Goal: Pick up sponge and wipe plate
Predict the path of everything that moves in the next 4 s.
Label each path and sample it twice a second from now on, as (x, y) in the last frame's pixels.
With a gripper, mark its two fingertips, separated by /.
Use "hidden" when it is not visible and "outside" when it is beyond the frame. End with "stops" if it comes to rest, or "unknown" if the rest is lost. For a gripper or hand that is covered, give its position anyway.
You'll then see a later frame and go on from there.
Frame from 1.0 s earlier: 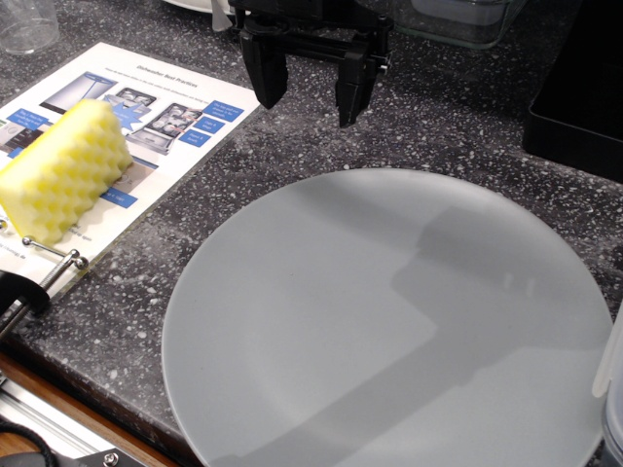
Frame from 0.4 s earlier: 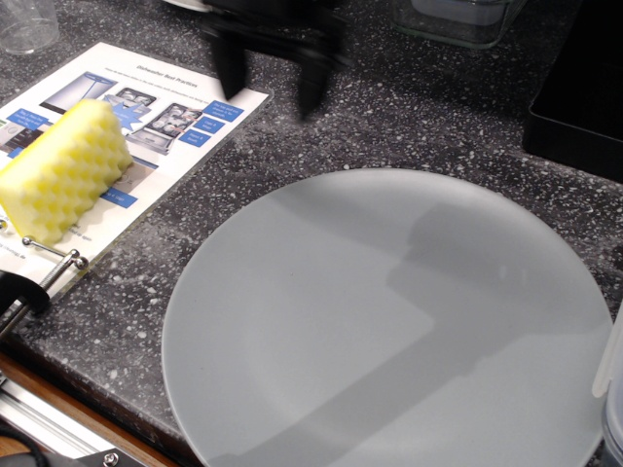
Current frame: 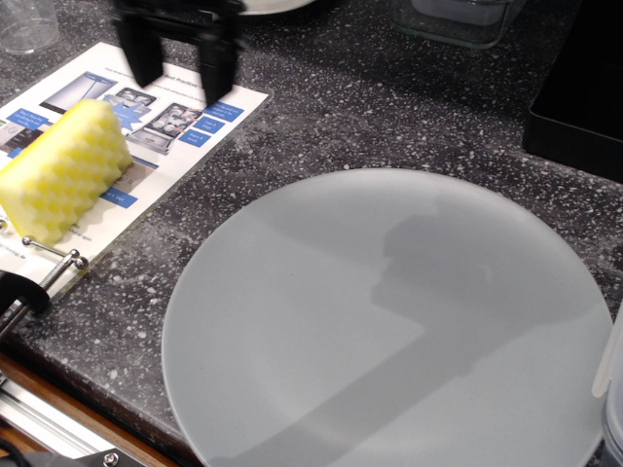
yellow sponge: (64, 168) (64, 168) (64, 168) (66, 169) (77, 174) (195, 152) (248, 208) (270, 235) (313, 270)
black robot gripper: (146, 87)/(212, 105) (70, 79)/(130, 96) (43, 110)/(99, 129) (43, 148)/(93, 166) (66, 157)/(99, 171) (190, 128)/(216, 141) (242, 182)/(267, 196) (274, 214)/(299, 227) (332, 248)/(358, 261)

